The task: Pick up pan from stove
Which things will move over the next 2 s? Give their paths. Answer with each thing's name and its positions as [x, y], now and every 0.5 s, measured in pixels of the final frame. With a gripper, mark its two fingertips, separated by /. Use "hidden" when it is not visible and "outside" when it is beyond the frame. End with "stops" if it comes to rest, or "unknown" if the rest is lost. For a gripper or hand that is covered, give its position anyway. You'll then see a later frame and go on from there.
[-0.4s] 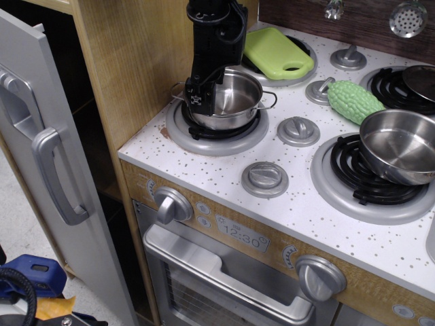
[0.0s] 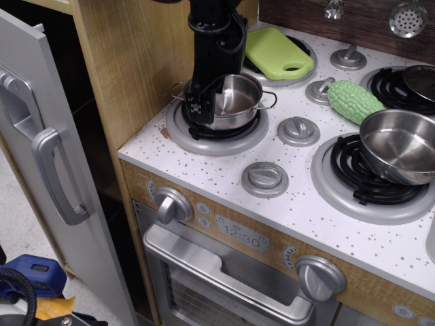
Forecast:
small steel pot with two handles: [224, 100] [224, 100] [222, 100] [221, 96] [219, 76]
black robot gripper: [200, 127]/[212, 107] [199, 136]/[213, 115] [200, 135]/[209, 121] [199, 126]/[205, 119] [198, 104]/[203, 98]

